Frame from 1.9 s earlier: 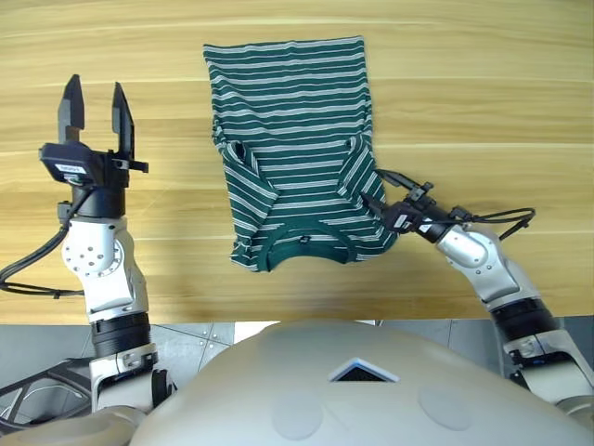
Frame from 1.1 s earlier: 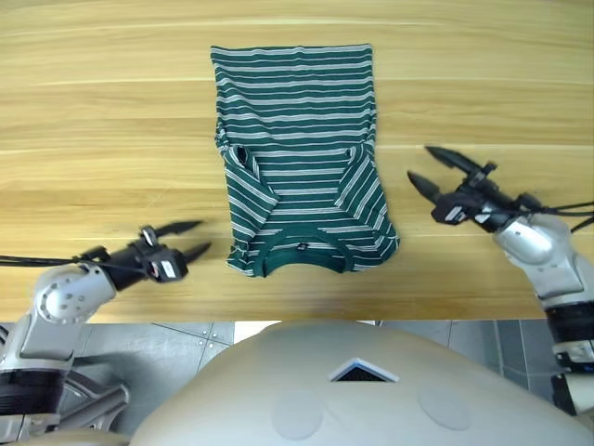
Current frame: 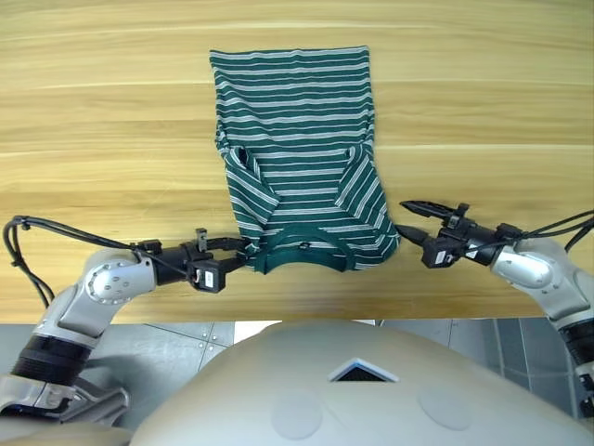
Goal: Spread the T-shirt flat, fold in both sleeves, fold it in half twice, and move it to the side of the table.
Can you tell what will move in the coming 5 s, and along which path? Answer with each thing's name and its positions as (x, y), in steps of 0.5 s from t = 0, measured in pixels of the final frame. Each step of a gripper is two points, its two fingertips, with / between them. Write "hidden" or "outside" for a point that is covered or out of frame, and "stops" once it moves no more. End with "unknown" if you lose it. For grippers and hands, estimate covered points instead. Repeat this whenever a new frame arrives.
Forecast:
green striped T-shirt: (301, 158) (303, 157) (302, 156) (304, 165) (298, 146) (295, 122) (294, 117) (293, 112) (292, 111) (326, 124) (356, 150)
left gripper: (251, 242)/(250, 259) (253, 252)/(253, 258) (251, 246)/(251, 253) (252, 255)/(253, 260) (234, 181)/(237, 187) (226, 94)/(234, 101) (202, 84)/(223, 93) (178, 74)/(212, 86) (148, 88)/(195, 89) (151, 91)/(201, 87) (158, 25)/(214, 42)
right gripper: (399, 203)/(394, 225) (394, 217)/(394, 242) (391, 234)/(391, 241) (391, 240)/(391, 246) (389, 156)/(388, 163) (374, 57)/(370, 67) (355, 41)/(346, 63) (335, 24)/(322, 59) (264, 90)/(265, 120) (303, 147)/(313, 167) (386, 84)/(364, 122)

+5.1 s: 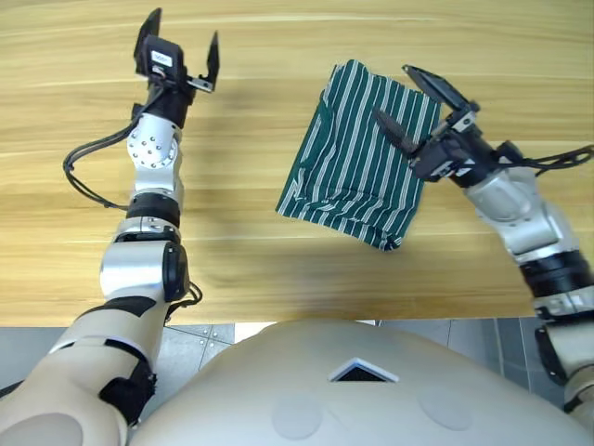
green striped T-shirt: (362, 156) (363, 156) (348, 146) (323, 153) (320, 163) (321, 164) (315, 168) (311, 170) stops
left gripper: (160, 8)/(216, 31) (269, 49)/(293, 84) (311, 64)/(322, 105) (249, 97)/(283, 131) (169, 46)/(225, 83) (336, 125)/(343, 171) (329, 131)/(339, 174) (318, 112)/(339, 160) (304, 91)/(337, 147) (298, 126)/(326, 176) (295, 163)/(314, 204)
right gripper: (403, 66)/(373, 109) (391, 78)/(364, 114) (381, 85)/(356, 119) (362, 123)/(349, 151) (346, 188)/(341, 212) (342, 183)/(336, 208) (366, 194)/(363, 217) (379, 167)/(372, 194) (354, 112)/(348, 144) (322, 106)/(324, 133) (321, 105)/(321, 131)

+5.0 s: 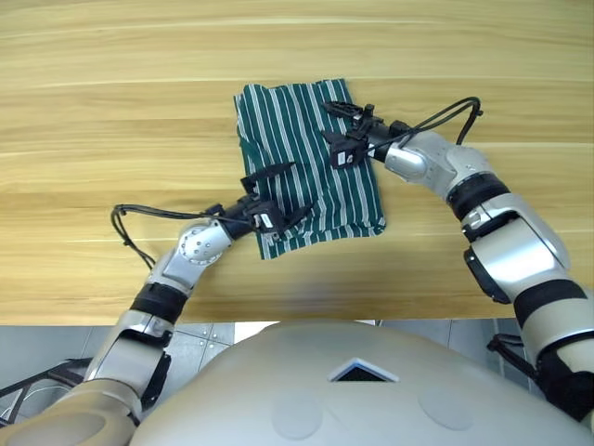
green striped T-shirt: (308, 166) (295, 163) (296, 168) (297, 172) (298, 172) (299, 173) (302, 174) (312, 179) stops
left gripper: (295, 163)/(314, 204) (241, 155)/(270, 195) (246, 155)/(276, 197) (250, 156)/(281, 199) (250, 162)/(278, 205) (250, 168)/(276, 210) (251, 172)/(275, 214) (257, 167)/(278, 210) (255, 166)/(277, 207) (266, 169)/(286, 210) (275, 172)/(292, 213)
right gripper: (321, 105)/(321, 131) (320, 108)/(322, 135) (338, 156)/(336, 181) (350, 195)/(347, 219) (344, 198)/(342, 221) (337, 201)/(338, 223) (332, 208)/(336, 228) (335, 224)/(346, 242) (342, 222)/(350, 239) (331, 214)/(338, 233) (321, 213)/(328, 233)

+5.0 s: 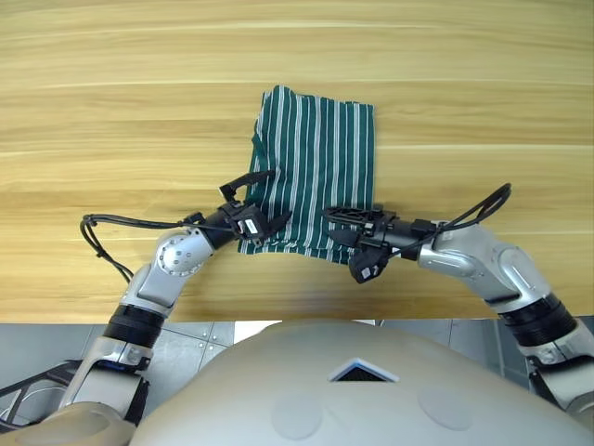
green striped T-shirt: (312, 177) (313, 173) (312, 170) (312, 168) (312, 168) (314, 168) (317, 168) (317, 167) (315, 164) stops
left gripper: (275, 172)/(292, 213) (278, 169)/(295, 210) (276, 164)/(294, 204) (234, 138)/(268, 186) (219, 163)/(242, 210) (247, 190)/(249, 234) (271, 200)/(266, 238) (276, 221)/(270, 242) (275, 227)/(272, 237) (272, 213)/(271, 222) (265, 186)/(266, 194)
right gripper: (321, 213)/(328, 233) (302, 215)/(307, 235) (320, 217)/(326, 237) (365, 178)/(364, 202) (380, 192)/(378, 216) (373, 218)/(374, 240) (368, 217)/(373, 241) (363, 216)/(370, 237) (362, 214)/(366, 225) (362, 203)/(364, 213) (370, 180)/(370, 189)

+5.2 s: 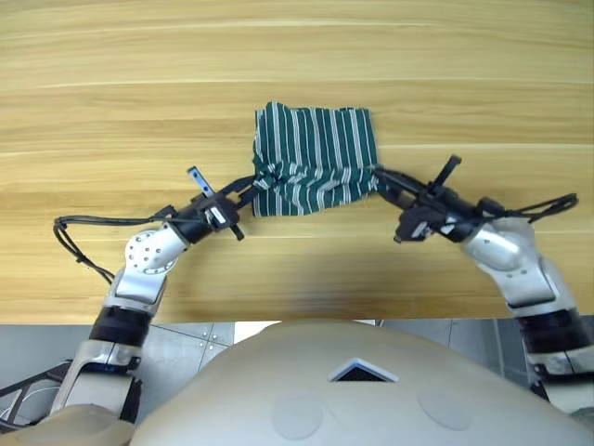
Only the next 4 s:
green striped T-shirt: (315, 159) (319, 138) (317, 135) (317, 129) (317, 129) (339, 130) (447, 131) (533, 134) (536, 142)
left gripper: (262, 176)/(265, 183) (260, 111)/(265, 121) (253, 102)/(265, 121) (217, 68)/(250, 92) (166, 79)/(201, 83) (122, 90)/(158, 78) (107, 103)/(141, 88) (104, 110)/(138, 94) (149, 89)/(189, 84)
right gripper: (373, 170)/(372, 179) (373, 95)/(371, 108) (363, 82)/(356, 112) (362, 50)/(344, 88) (332, 78)/(313, 114) (329, 102)/(312, 135) (436, 108)/(427, 135) (500, 94)/(507, 112) (399, 0)/(443, 0)

